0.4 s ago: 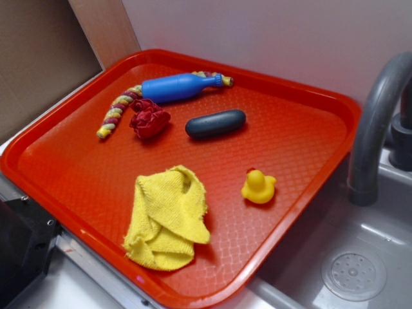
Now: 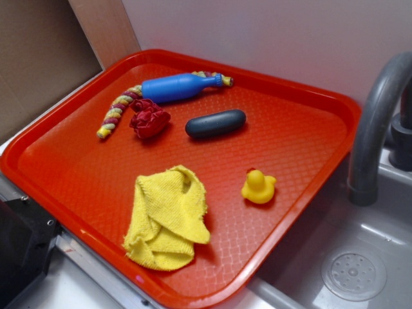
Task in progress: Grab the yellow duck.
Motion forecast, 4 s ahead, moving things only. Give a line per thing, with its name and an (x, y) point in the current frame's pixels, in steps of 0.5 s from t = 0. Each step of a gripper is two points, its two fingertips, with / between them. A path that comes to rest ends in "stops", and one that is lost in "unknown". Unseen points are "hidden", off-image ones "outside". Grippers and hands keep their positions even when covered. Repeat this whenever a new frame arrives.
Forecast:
yellow rubber duck: (259, 187) (259, 187) (259, 187) (259, 187) (259, 187) (259, 187) (261, 188) (261, 189) (245, 183)
robot's right gripper: outside outside/(63, 25) (200, 33)/(182, 82) (273, 112)/(233, 152) (293, 158)/(254, 195) (289, 177)/(250, 213) (283, 186)/(255, 213) (283, 196)/(259, 220) (219, 126)/(203, 151)

